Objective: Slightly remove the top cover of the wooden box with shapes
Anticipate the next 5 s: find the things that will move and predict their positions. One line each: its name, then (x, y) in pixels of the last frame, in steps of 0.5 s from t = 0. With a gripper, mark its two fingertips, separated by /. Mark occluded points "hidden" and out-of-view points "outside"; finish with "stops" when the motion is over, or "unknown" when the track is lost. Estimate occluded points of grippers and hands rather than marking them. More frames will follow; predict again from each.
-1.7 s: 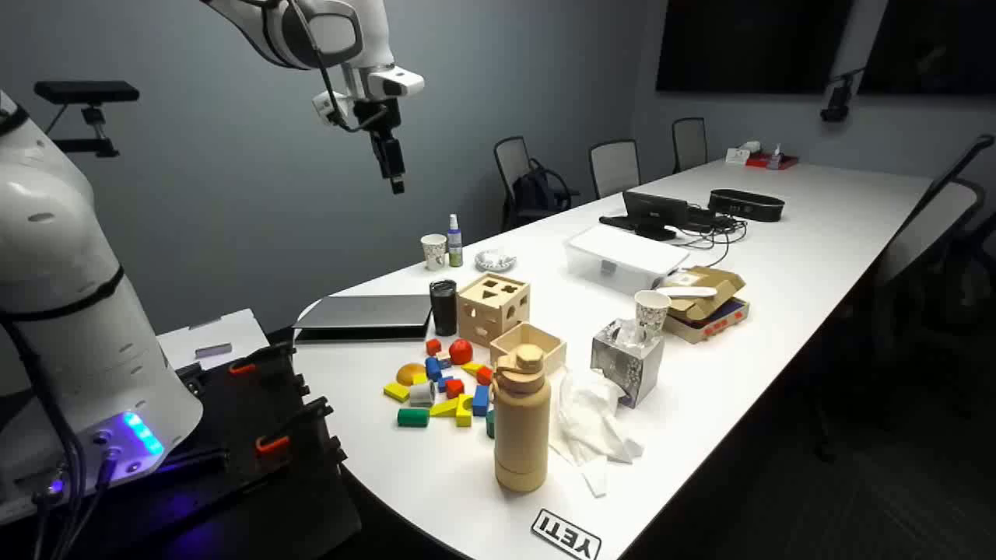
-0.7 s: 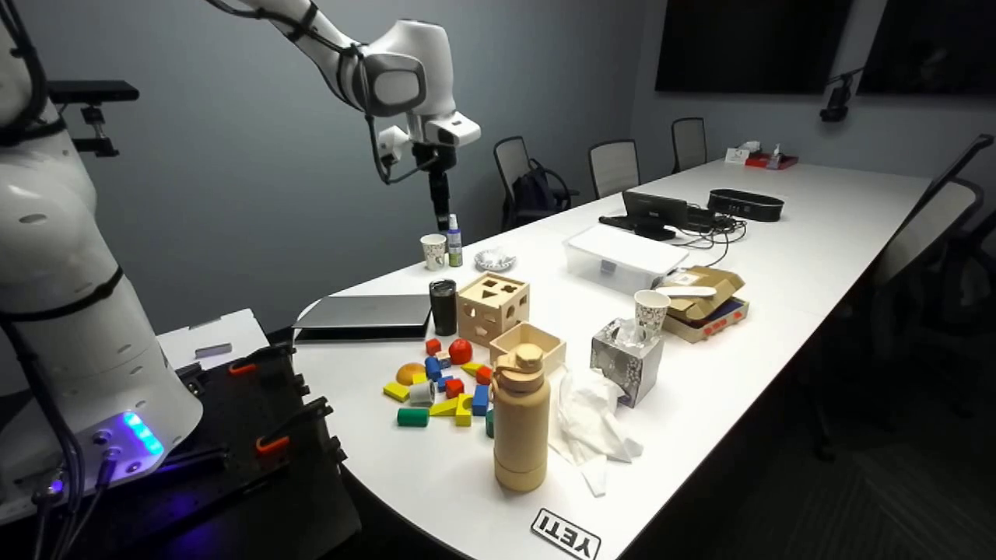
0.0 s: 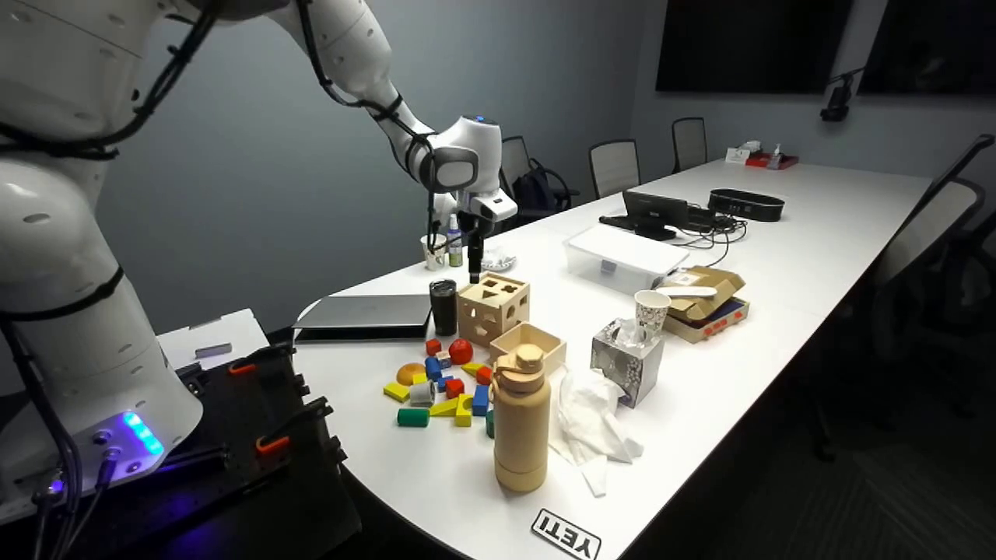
gripper: (475, 282)/(476, 261) (483, 297)/(484, 276) (482, 310)/(484, 290) (480, 311)/(484, 293) (481, 313)/(487, 296) (479, 315)/(487, 298) (472, 314)/(482, 299) (473, 313)/(484, 300) (468, 313)/(480, 300) (462, 308)/(475, 296) (458, 308)/(471, 298)

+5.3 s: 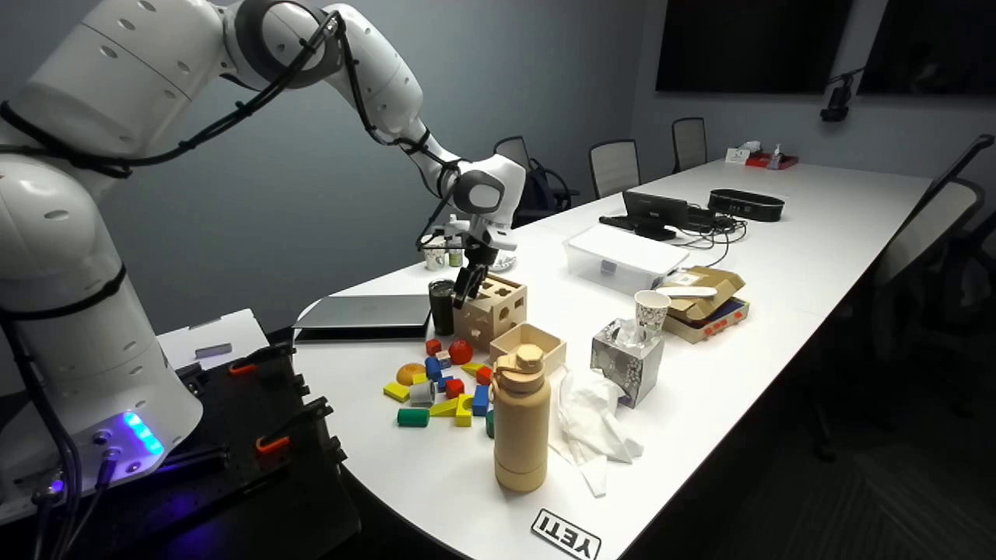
wooden lid with shape cutouts: (490, 291) (490, 291) (490, 291) (490, 291) (490, 291) (487, 292) (483, 293) (476, 296) (468, 298) (463, 299) (458, 300)
gripper: (459, 308)/(472, 298) (462, 308)/(475, 297) (463, 309)/(476, 297) (464, 311)/(477, 299) (463, 311)/(476, 299) (460, 312)/(473, 301) (455, 314)/(469, 304) (449, 314)/(463, 305) (438, 313)/(451, 305) (431, 312)/(445, 305) (425, 311)/(438, 304)

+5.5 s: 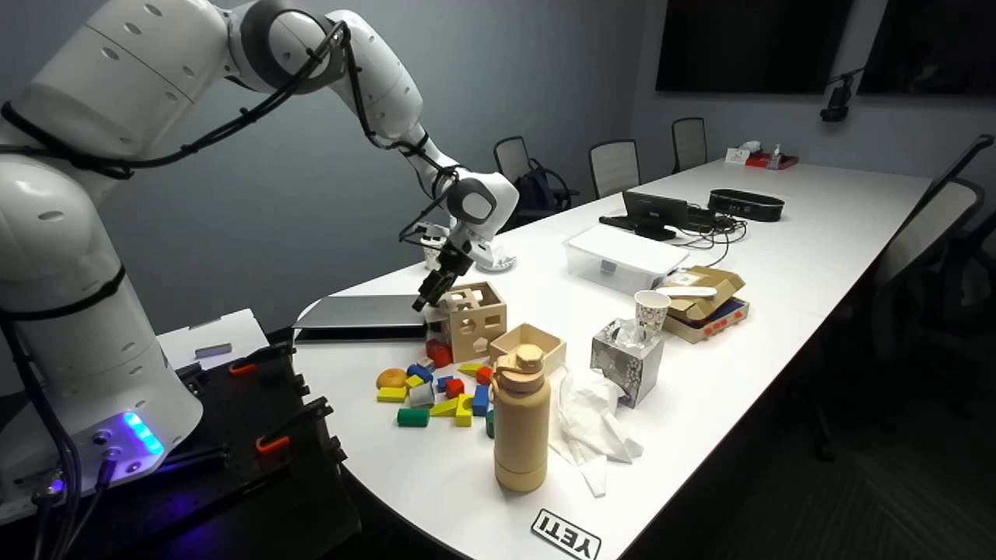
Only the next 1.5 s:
gripper: (418, 311)/(431, 305) (413, 310)/(426, 303) (407, 308)/(419, 301) (413, 288)/(424, 280)

